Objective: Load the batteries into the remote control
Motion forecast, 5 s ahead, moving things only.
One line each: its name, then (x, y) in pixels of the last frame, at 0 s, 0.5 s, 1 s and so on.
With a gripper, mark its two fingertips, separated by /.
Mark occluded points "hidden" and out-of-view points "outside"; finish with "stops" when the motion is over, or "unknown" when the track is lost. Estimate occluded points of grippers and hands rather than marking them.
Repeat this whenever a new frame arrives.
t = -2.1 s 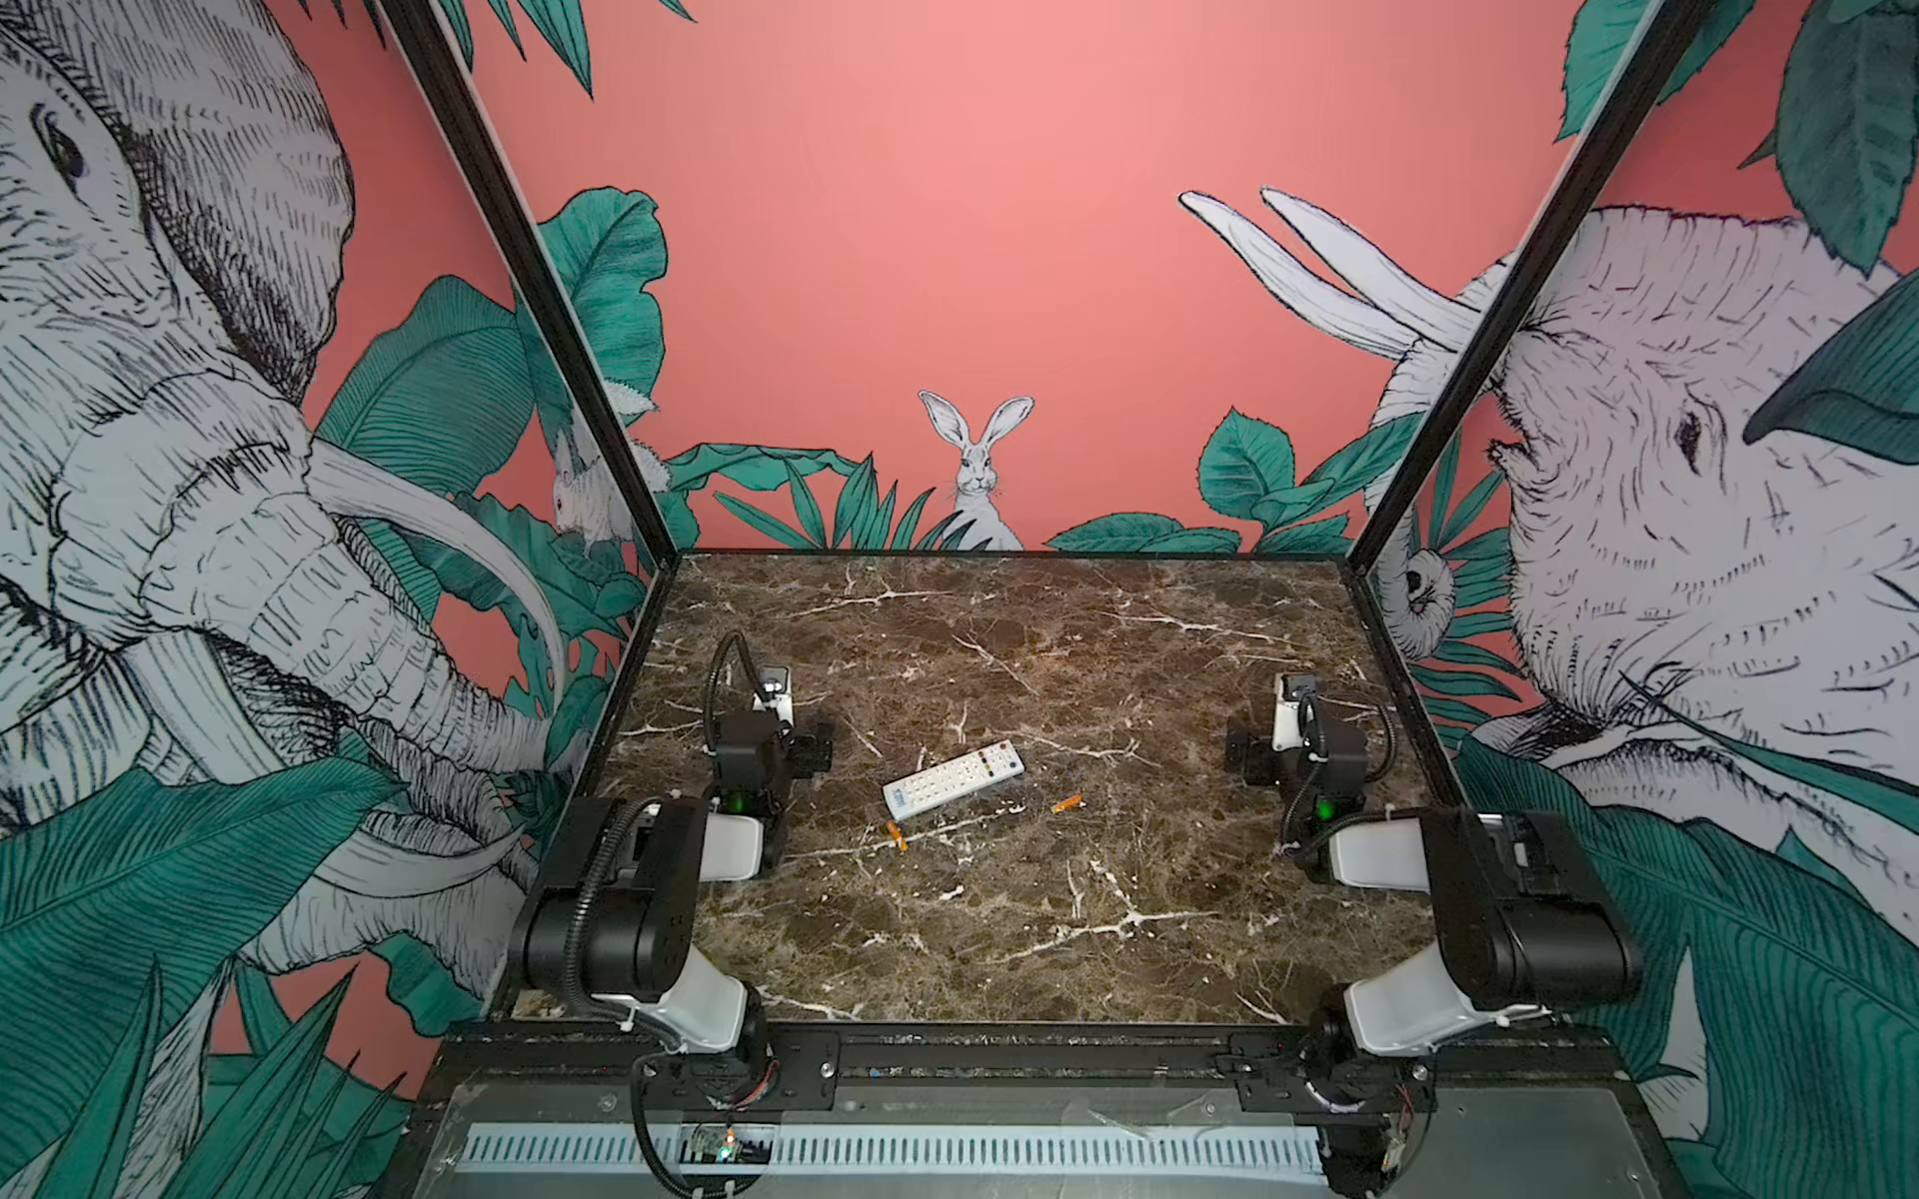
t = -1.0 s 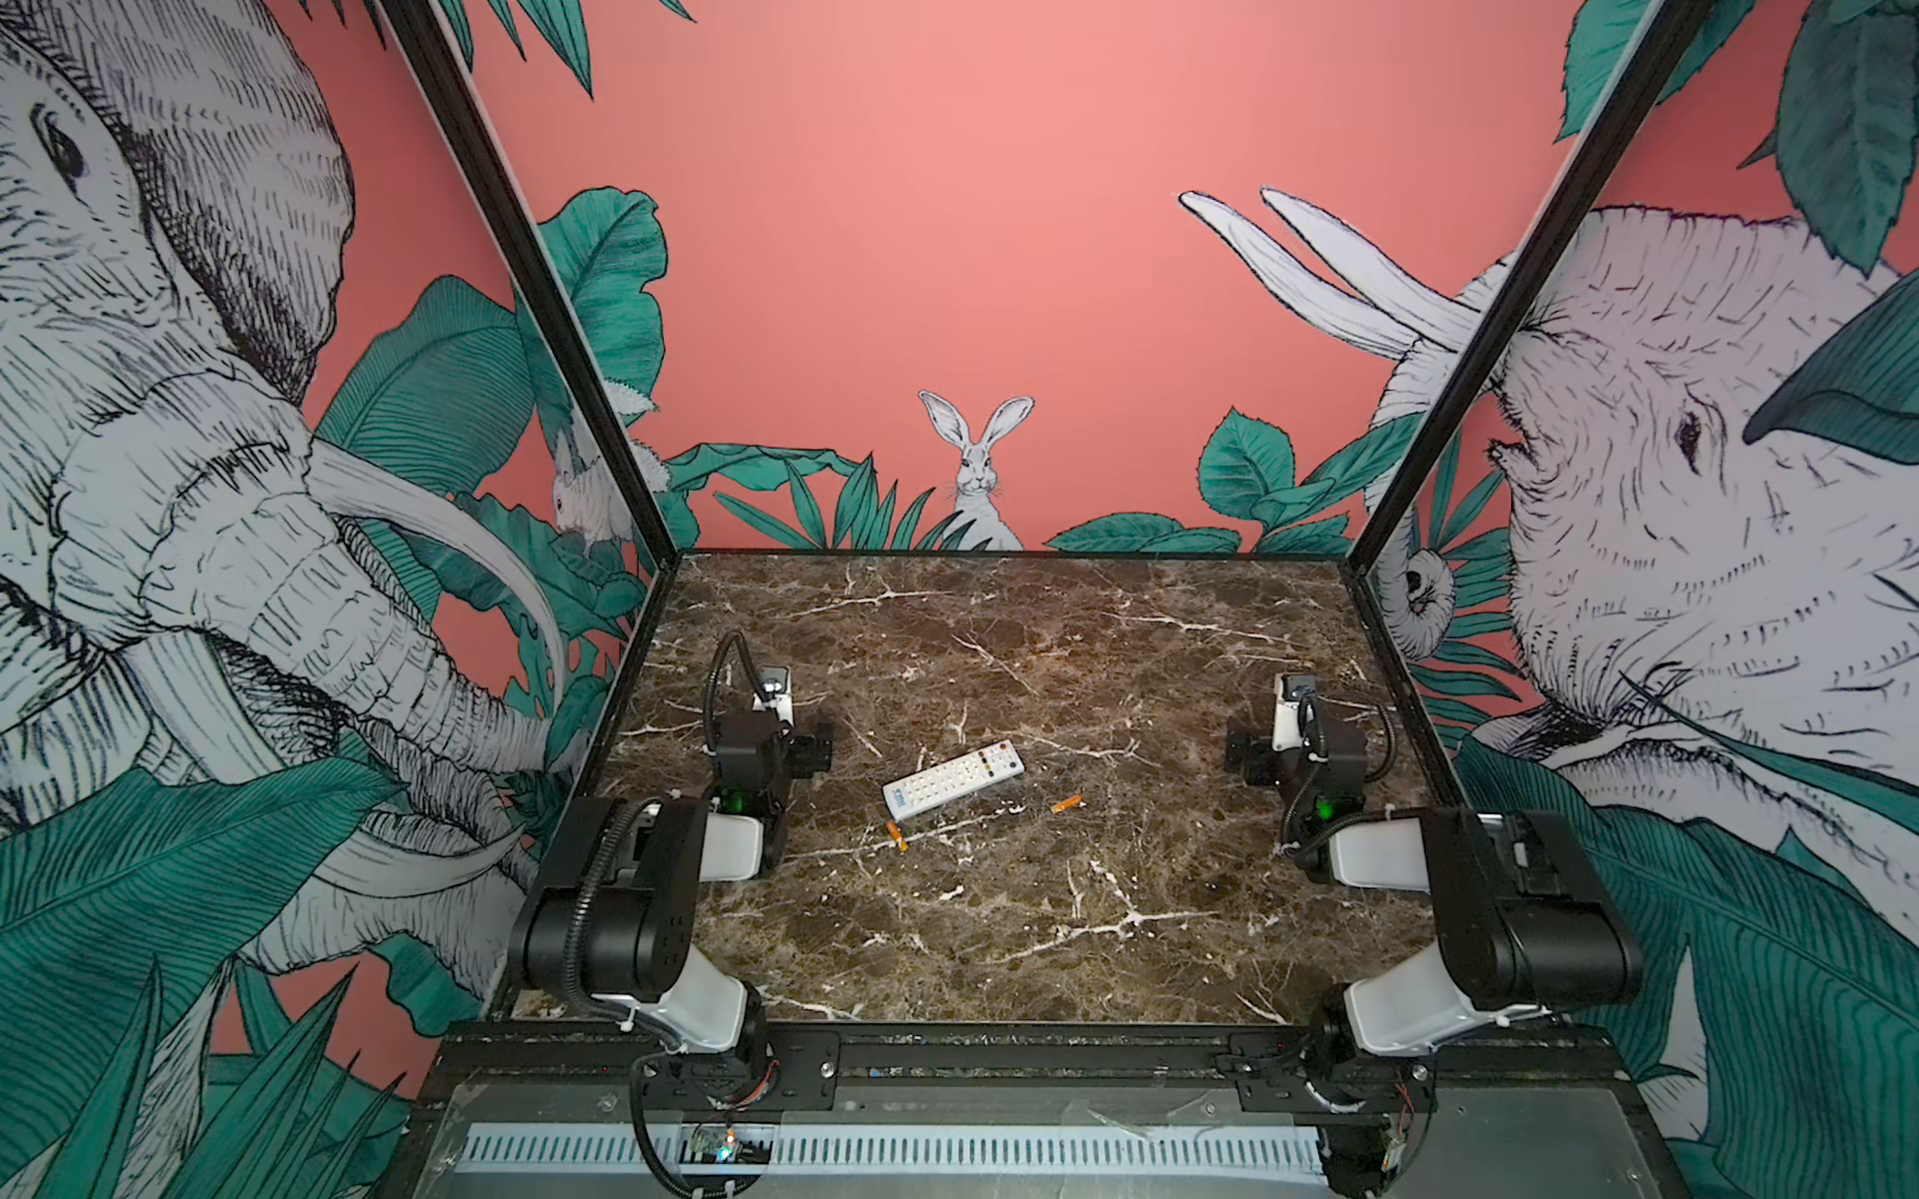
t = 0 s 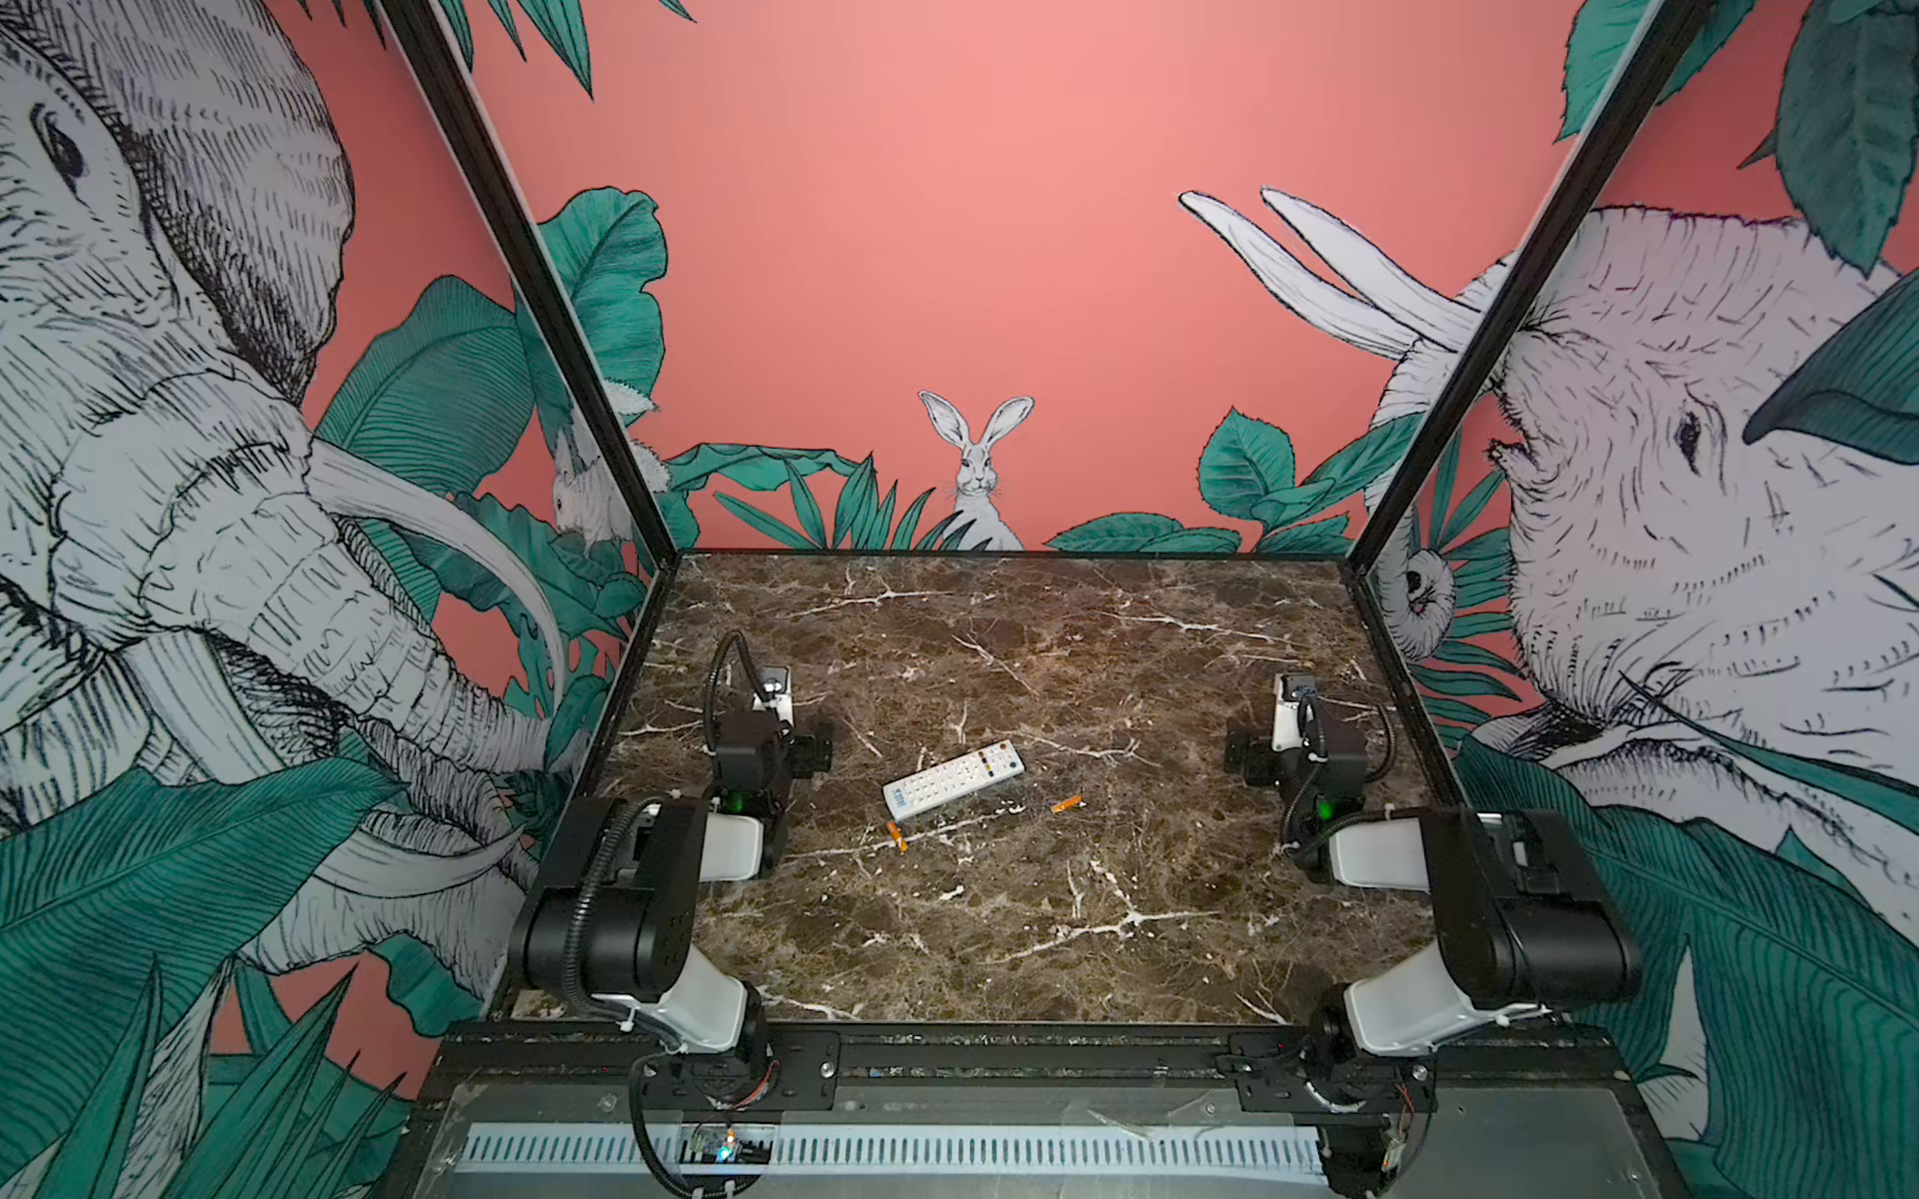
white remote control: (954, 782) (954, 782) (954, 782) (954, 782) (956, 785) (978, 802) (993, 810) (996, 812) (987, 795) (976, 771) (965, 746)
left gripper: (762, 737)/(822, 737) (765, 710)/(828, 710) (825, 707)/(882, 710) (887, 754)/(935, 751) (931, 816)/(970, 797) (961, 852)/(1004, 827) (980, 841)/(1027, 828) (987, 800)/(1031, 806) (987, 776)/(1031, 780) (976, 743)/(1018, 744) (965, 710)/(1004, 707)
right gripper: (1232, 737)/(1295, 737) (1232, 734)/(1295, 734) (1188, 708)/(1247, 703) (1142, 736)/(1193, 721) (1117, 793)/(1158, 769) (1117, 809)/(1159, 784) (1107, 826)/(1150, 799) (1100, 839)/(1145, 812) (1100, 849)/(1144, 825) (1087, 858)/(1130, 834) (1073, 866)/(1116, 842)

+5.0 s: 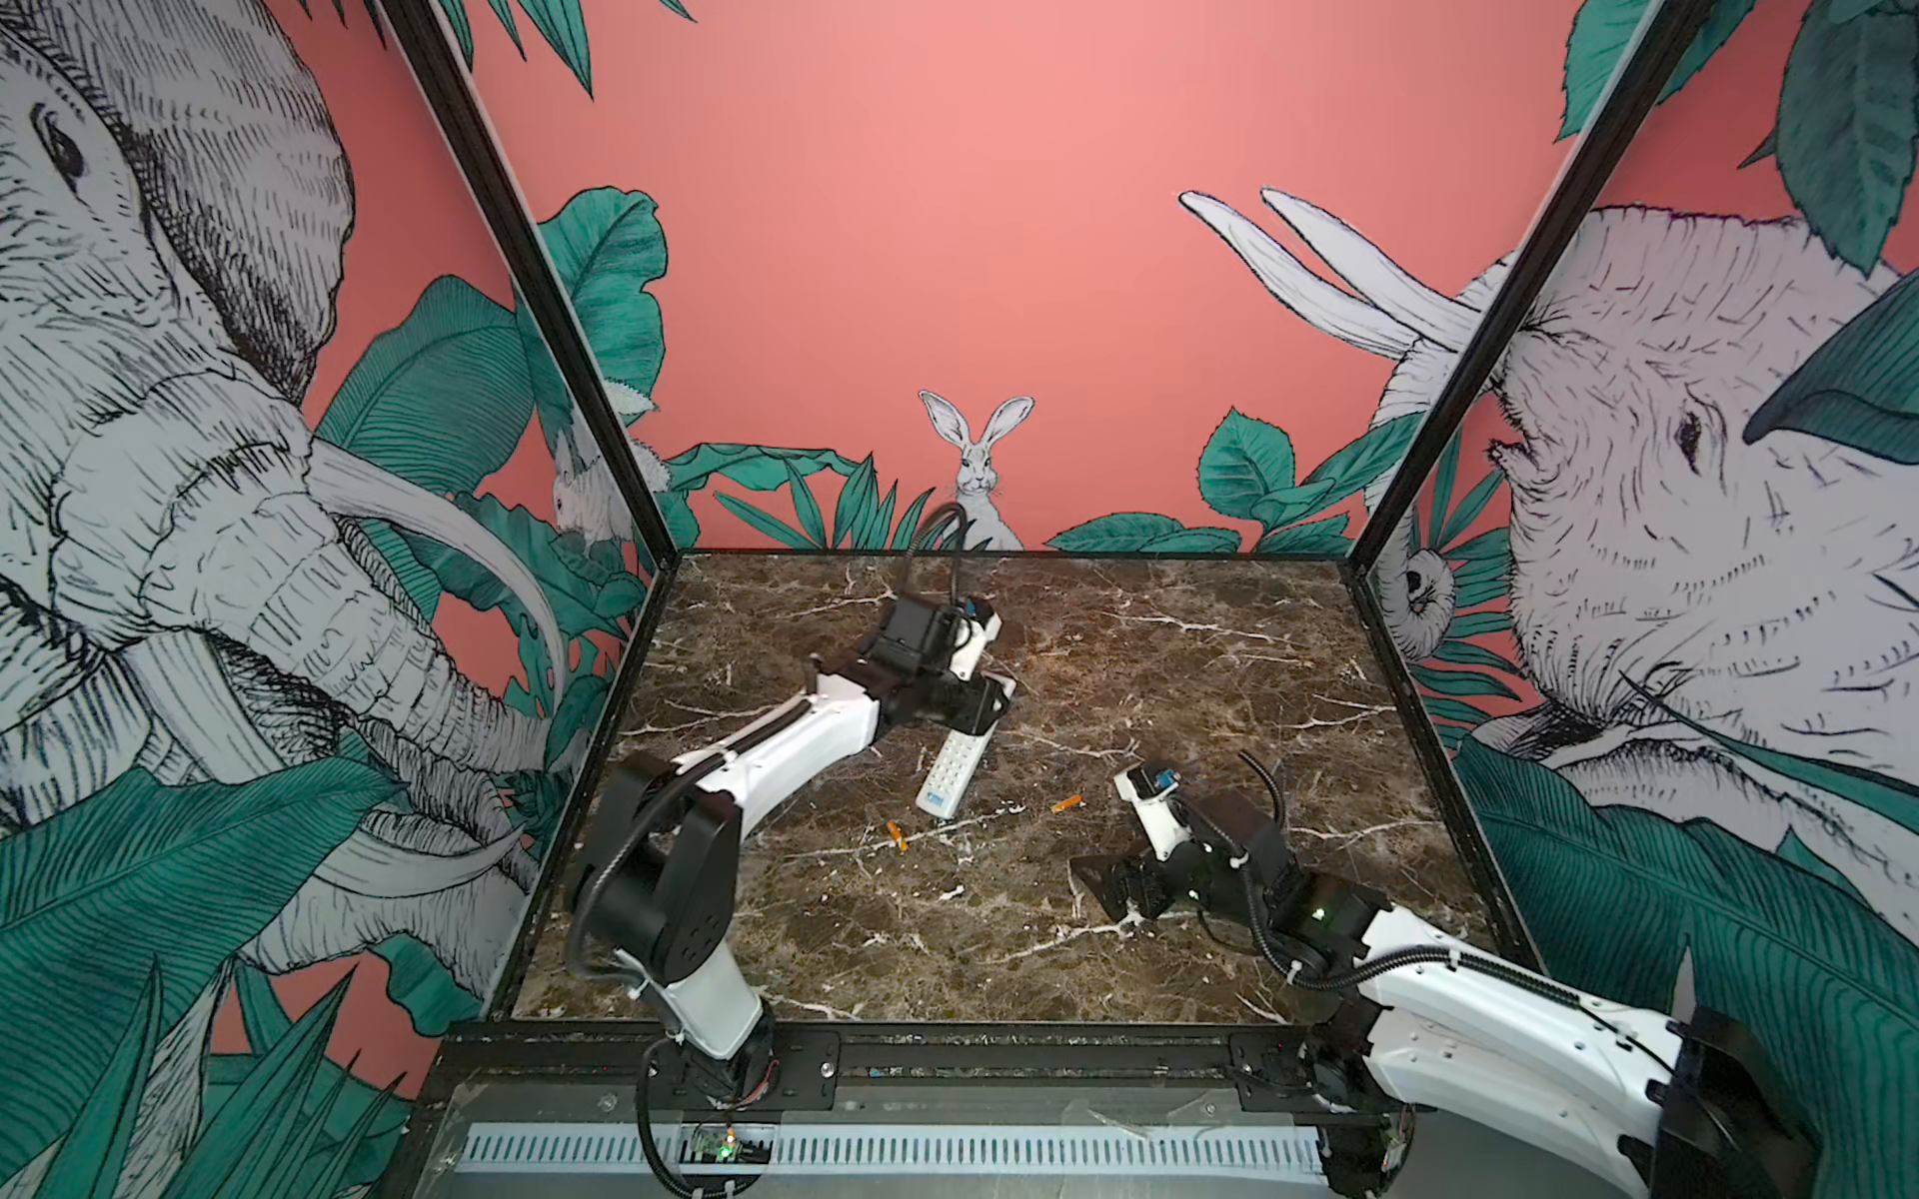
white remote control: (965, 746) (993, 759) (1001, 759) (1007, 746) (1011, 739) (1008, 733) (988, 725) (947, 733) (929, 742) (924, 741) (911, 735)
white battery cover: hidden hidden hidden hidden (1003, 797) (1016, 789) (1004, 776) (967, 774) (952, 778) (948, 775) (937, 768)
left gripper: (965, 710)/(1004, 707) (1003, 725)/(1024, 715) (1008, 733)/(1026, 719) (1007, 729)/(1026, 718) (1005, 724)/(1023, 714) (997, 718)/(1016, 704) (972, 715)/(993, 700) (929, 726)/(950, 711) (911, 733)/(932, 721) (904, 732)/(925, 720) (892, 726)/(913, 714)
right gripper: (1073, 866)/(1116, 842) (1021, 849)/(1055, 792) (979, 817)/(1015, 768) (975, 790)/(1007, 763) (984, 780)/(1011, 766) (996, 785)/(1020, 773) (993, 777)/(1013, 764) (970, 756)/(981, 742) (956, 752)/(967, 737) (944, 748)/(958, 735) (926, 744)/(941, 732)

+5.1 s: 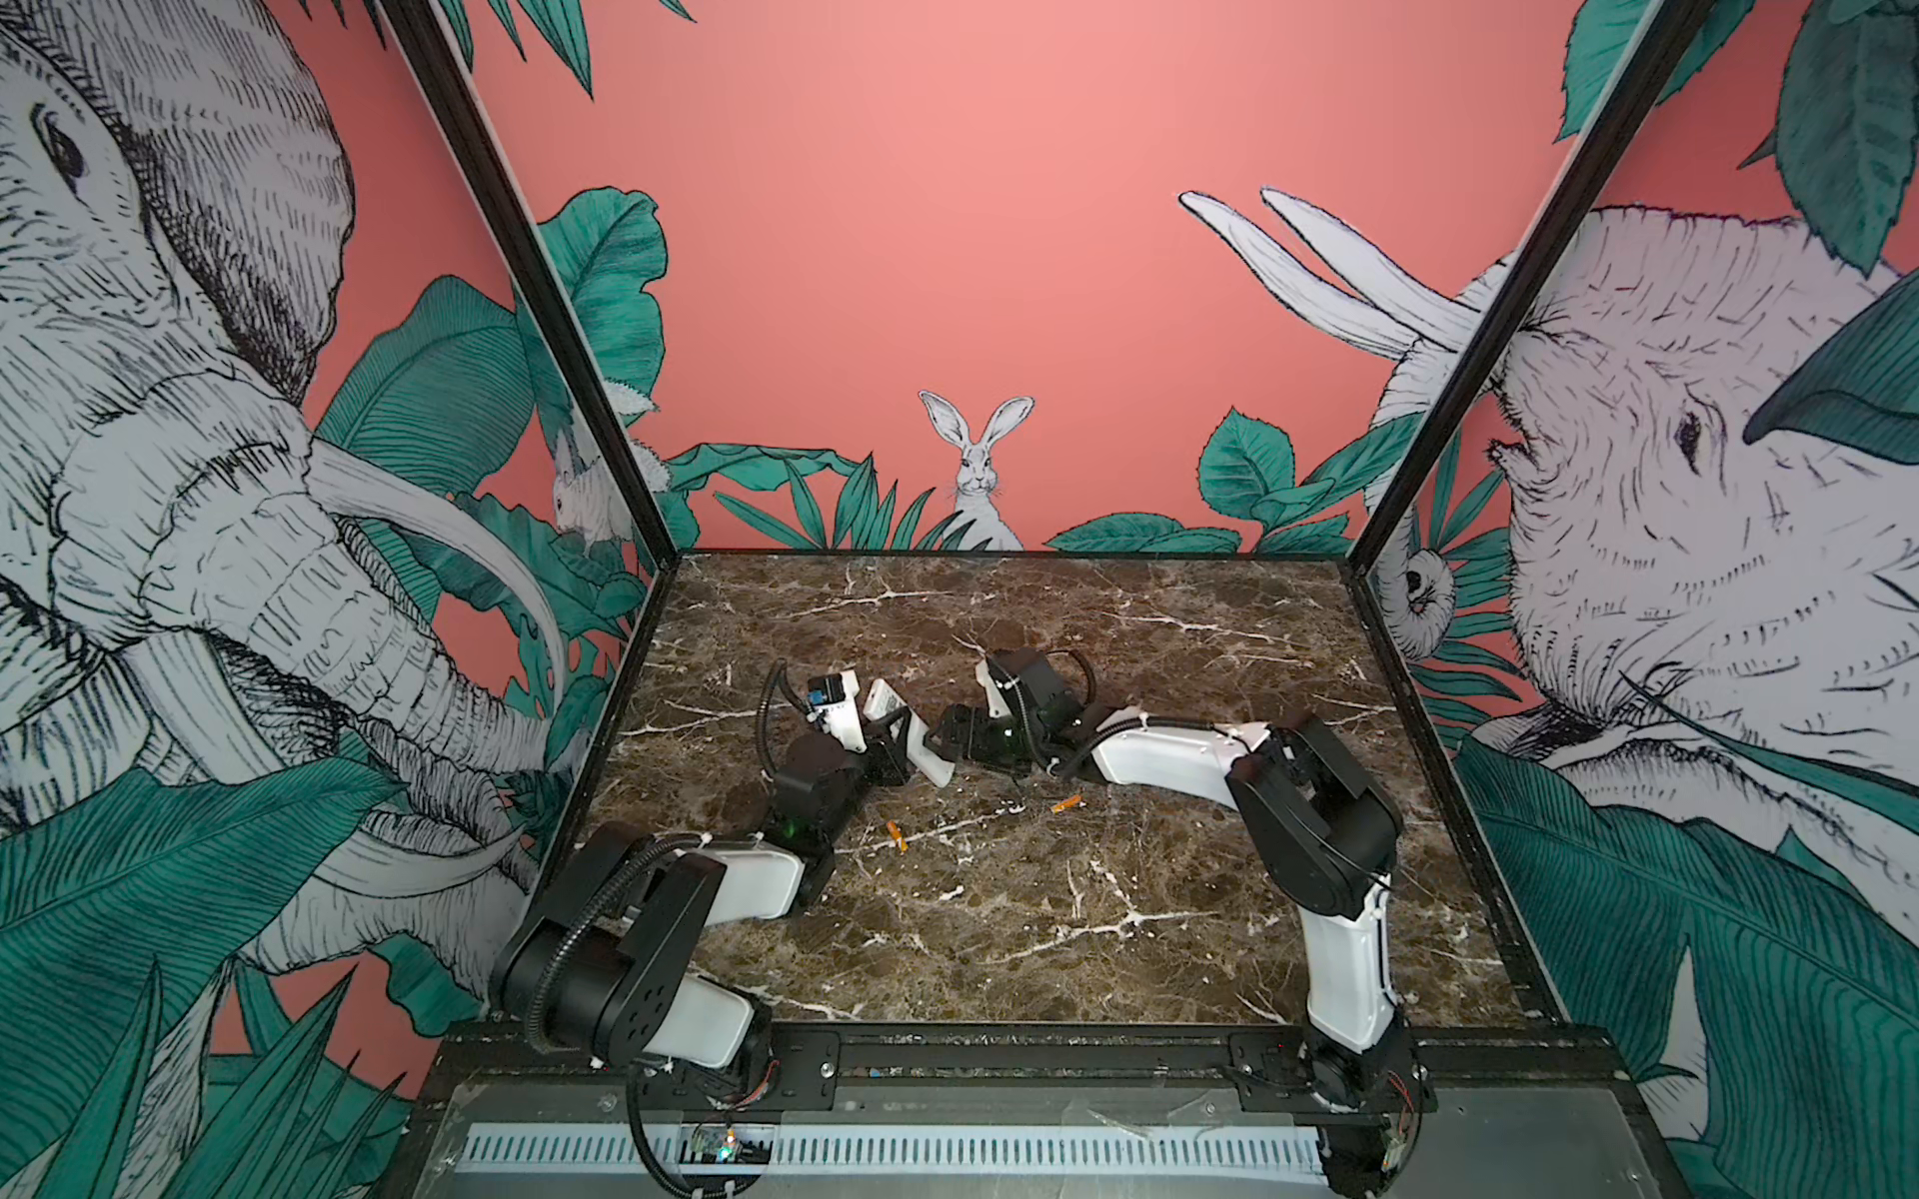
white remote control: (908, 734) (915, 734) (924, 734) (933, 734) (937, 734) (939, 734) (938, 735) (936, 736) (936, 730) (890, 711) (839, 709)
white battery cover: (936, 767) (936, 764) (939, 767) (948, 767) (951, 767) (954, 767) (960, 771) (980, 782) stops
left gripper: (891, 725)/(912, 713) (897, 725)/(921, 716) (908, 725)/(932, 716) (918, 725)/(942, 716) (922, 722)/(945, 713) (924, 722)/(945, 713) (924, 723)/(945, 714) (924, 727)/(945, 718) (925, 721)/(948, 714) (881, 704)/(905, 699) (829, 703)/(853, 700)
right gripper: (924, 743)/(939, 731) (926, 749)/(930, 728) (936, 749)/(939, 728) (946, 749)/(949, 728) (957, 749)/(959, 728) (964, 750)/(966, 729) (973, 761)/(976, 740) (997, 785)/(999, 764) (1014, 799)/(1017, 779) stops

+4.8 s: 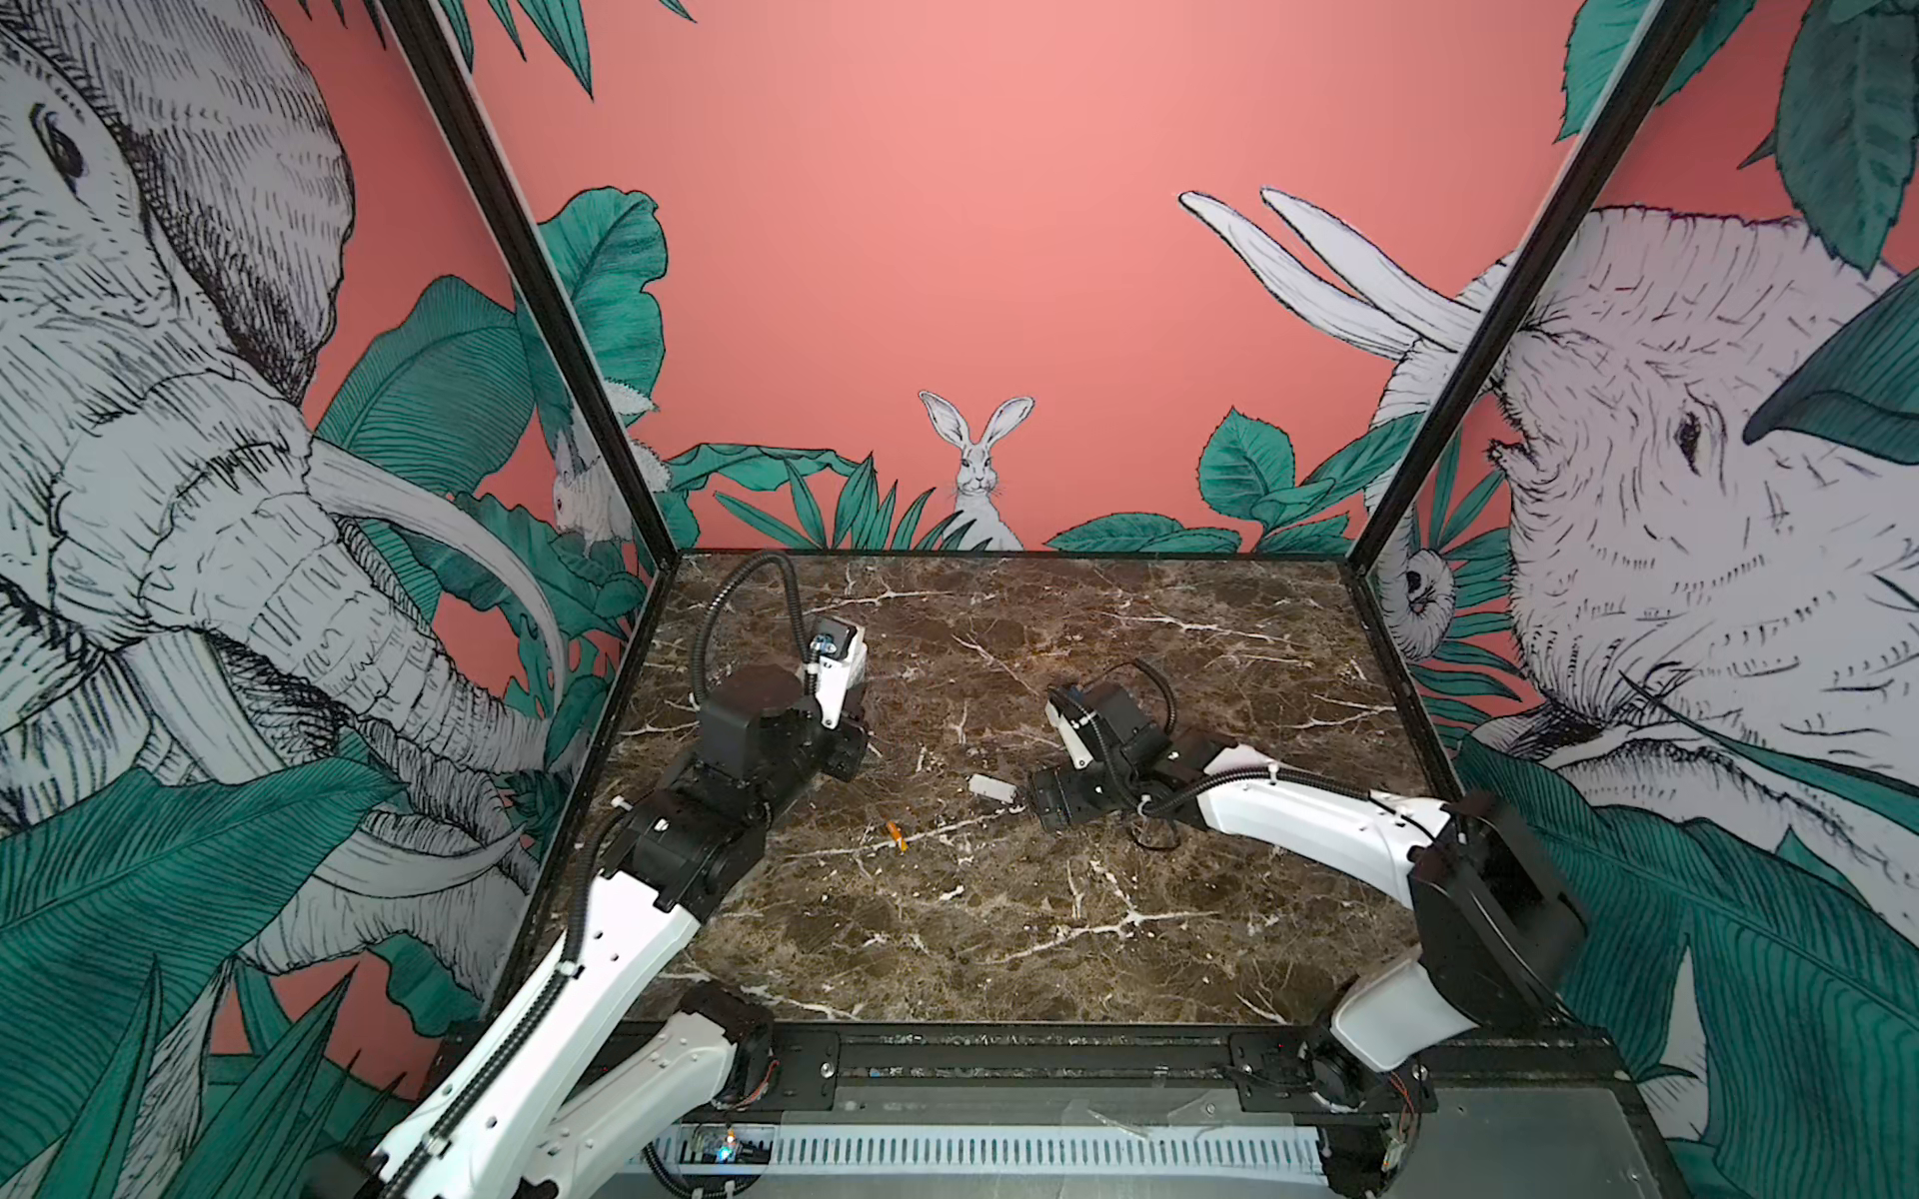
white remote control: (849, 698) (819, 731) (822, 734) (820, 735) (828, 737) (845, 735) stops
left gripper: (840, 692)/(864, 689) (807, 725)/(831, 722) (810, 728)/(834, 725) (808, 729)/(832, 726) (819, 731)/(843, 728) (836, 729)/(860, 723) stops
right gripper: (1028, 803)/(1026, 782) (1011, 809)/(1002, 785) (1037, 812)/(1031, 794) (1078, 815)/(1057, 797) (1069, 811)/(1048, 796) (1060, 807)/(1042, 792) (1050, 803)/(1035, 788) (1052, 806)/(1043, 788) (1079, 821)/(1061, 803) (1120, 818)/(1101, 808) (1100, 800)/(1080, 790)

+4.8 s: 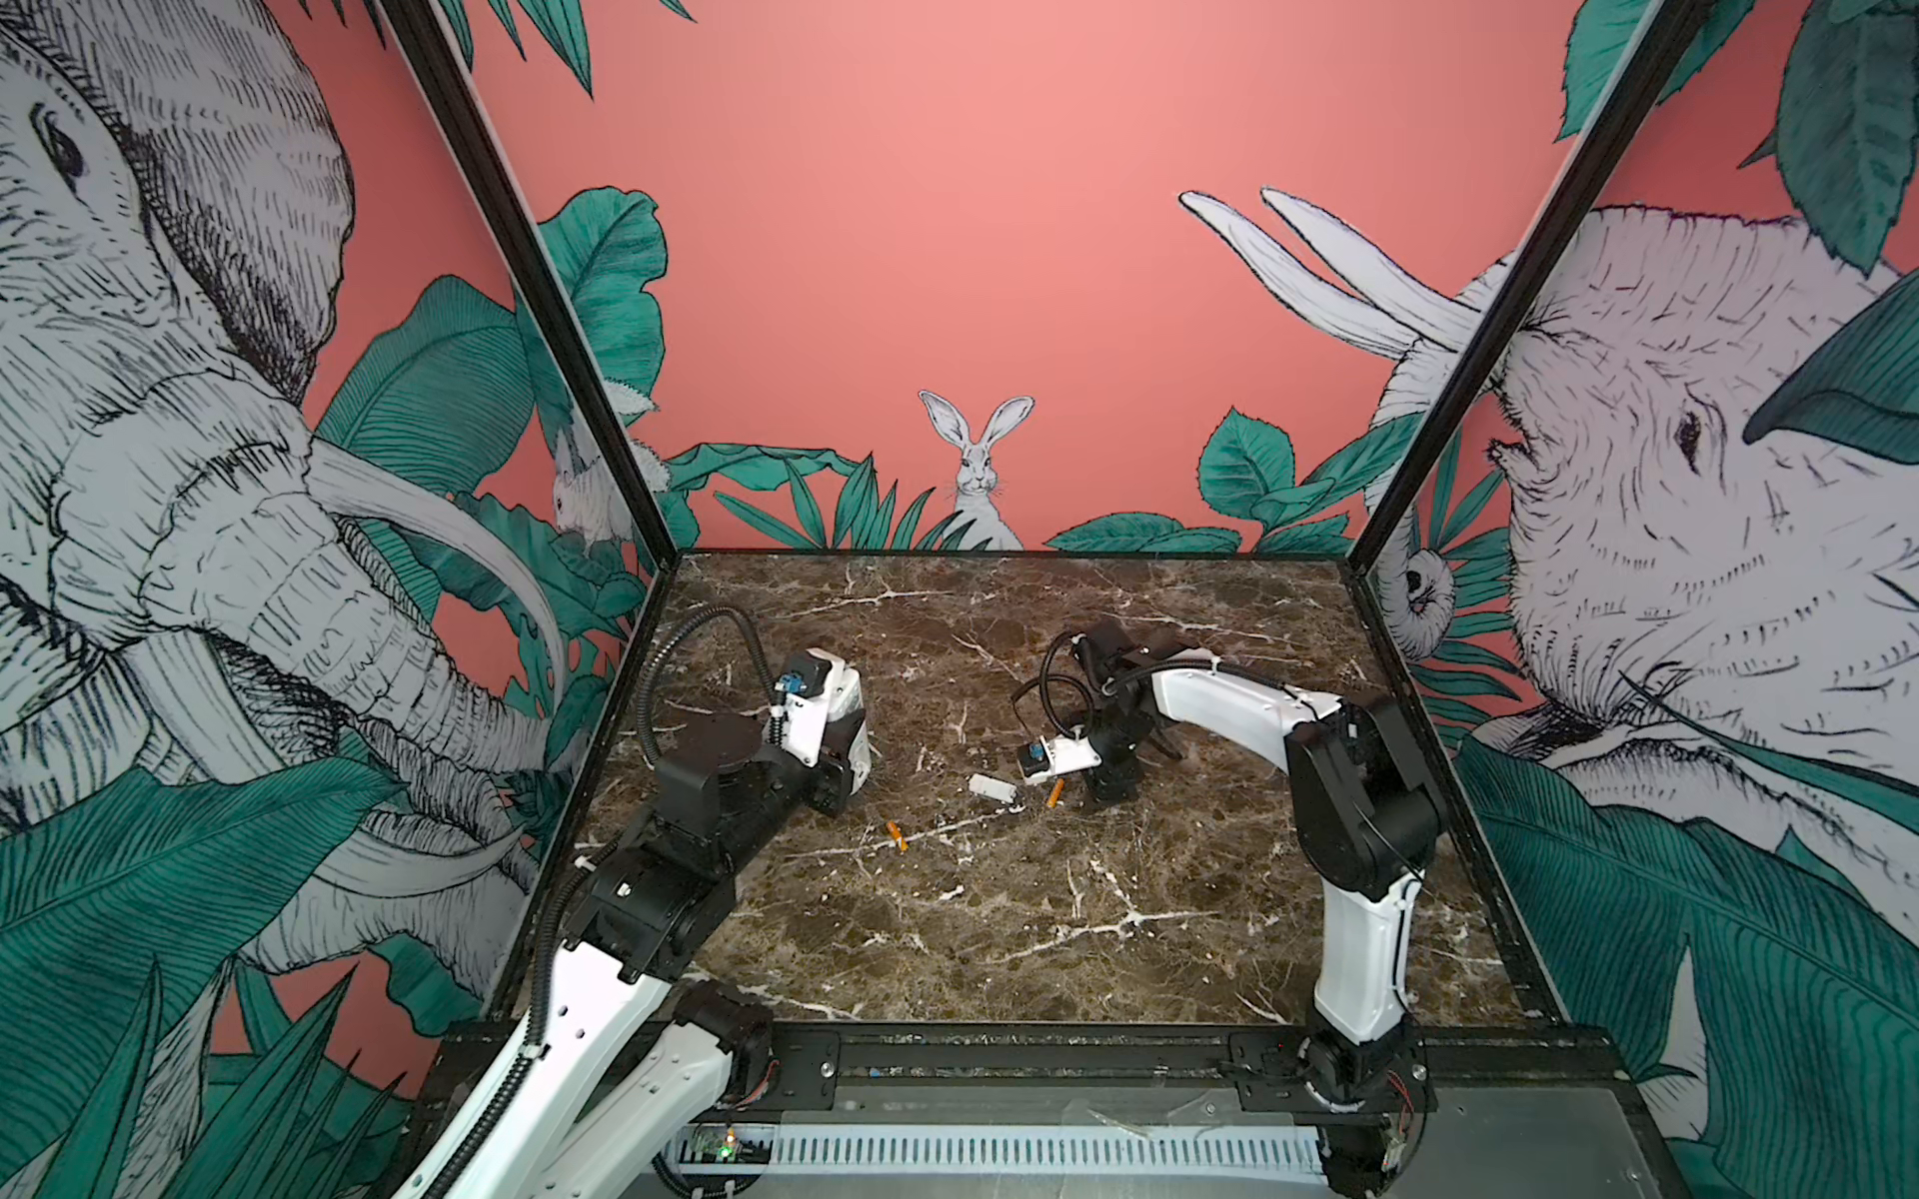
orange battery: (1055, 794) (1055, 794) (1055, 796) (1053, 795) (1084, 792) (1120, 799) (1127, 776) hidden hidden hidden hidden
right gripper: (1109, 800)/(1088, 791) (1085, 800)/(1068, 788) (1080, 802)/(1062, 790) (1072, 801)/(1056, 789) (1102, 805)/(1087, 791) (1133, 816)/(1121, 799) (1141, 786)/(1127, 768) stops

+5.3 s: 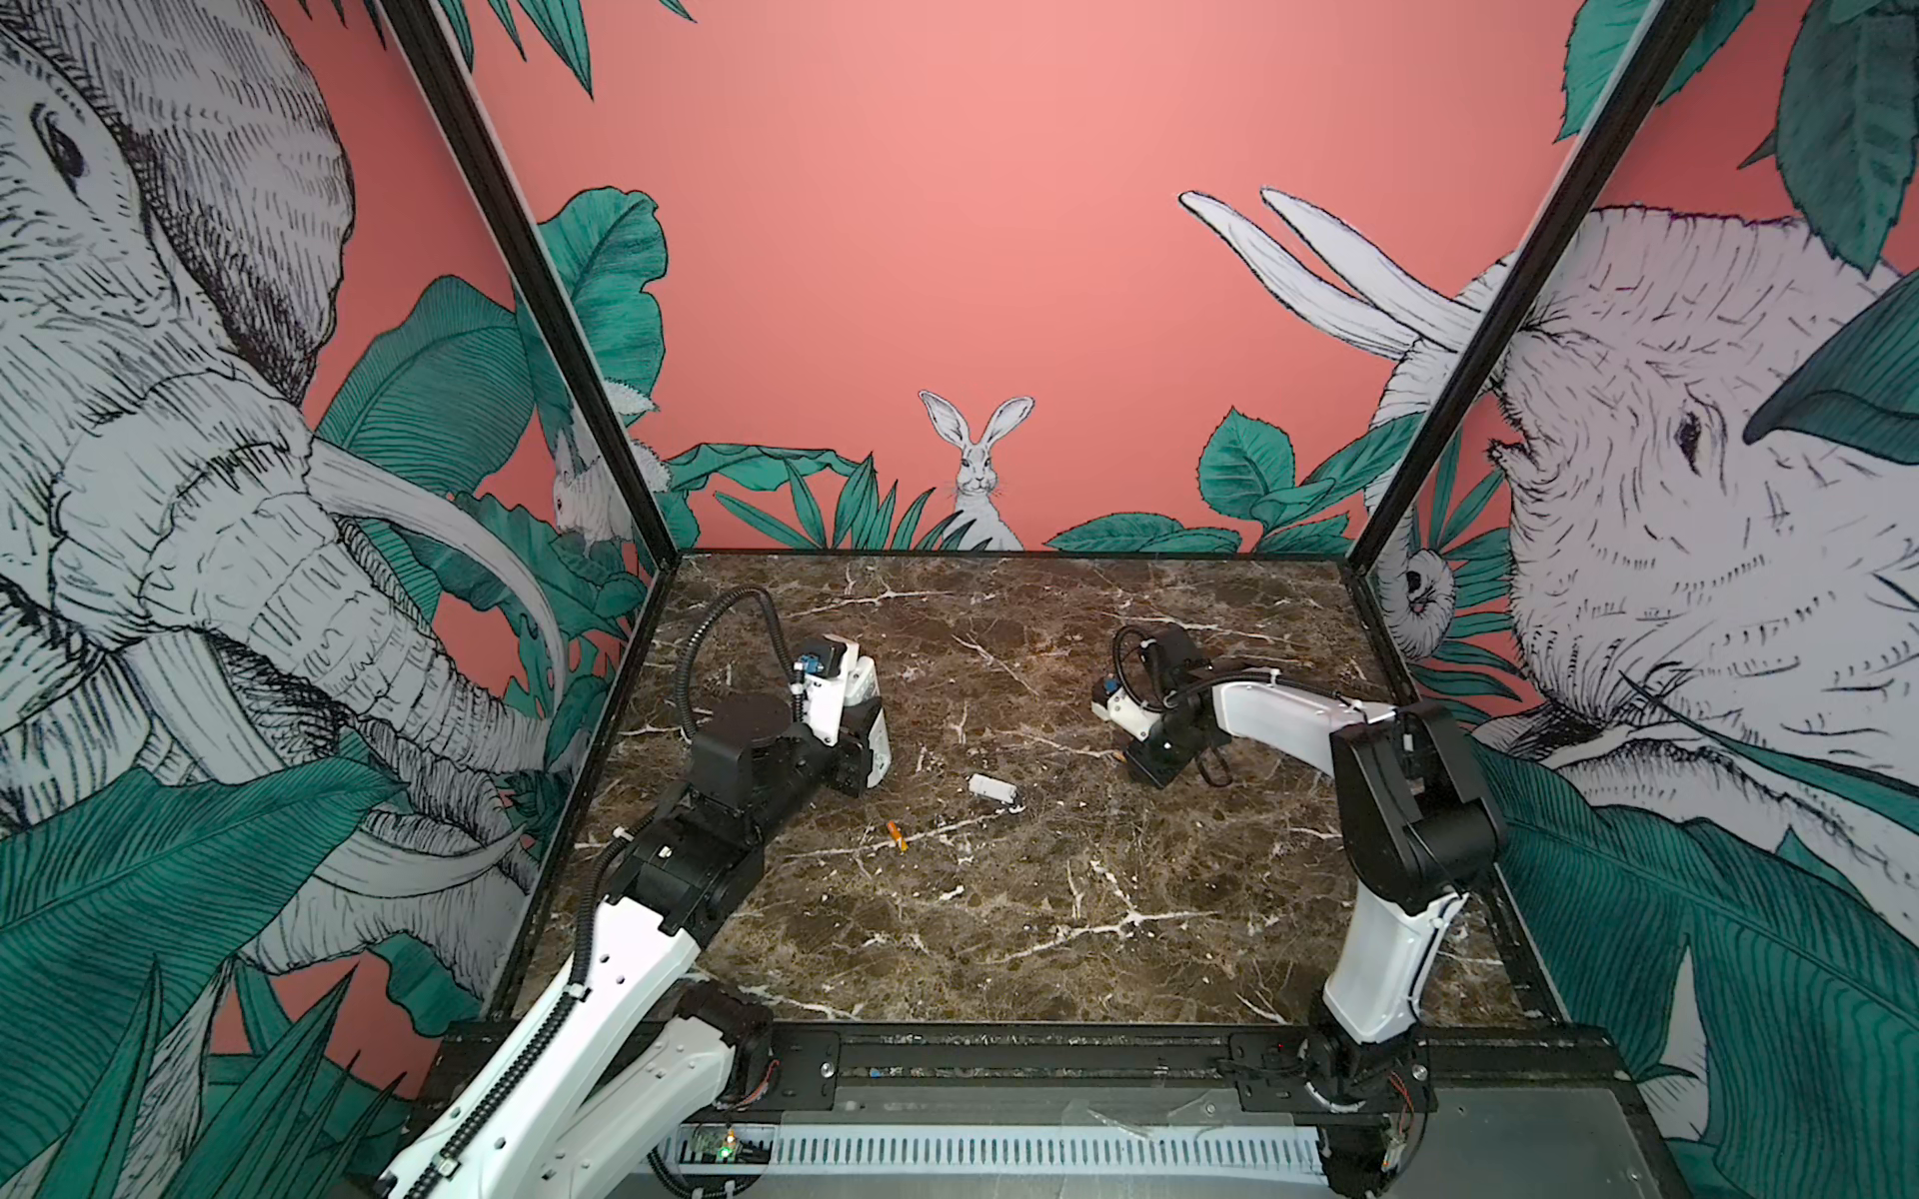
white remote control: (867, 719) (867, 719) (886, 724) (939, 732) (974, 729) stops
orange battery: hidden (1127, 761) (1120, 759) (1110, 760) (1089, 772) (1059, 787) (1042, 782) (1031, 775) (1019, 767) stops
left gripper: (858, 710)/(882, 701) (858, 710)/(882, 701) (873, 712)/(898, 703) (925, 722)/(951, 711) (958, 718)/(983, 706) stops
right gripper: (1142, 773)/(1127, 758) (1142, 771)/(1127, 756) (1135, 771)/(1123, 756) (1123, 774)/(1113, 759) (1100, 788)/(1093, 772) (1068, 805)/(1065, 787) (1050, 800)/(1048, 783) (1036, 793)/(1038, 777) (1022, 785)/(1028, 770) stops

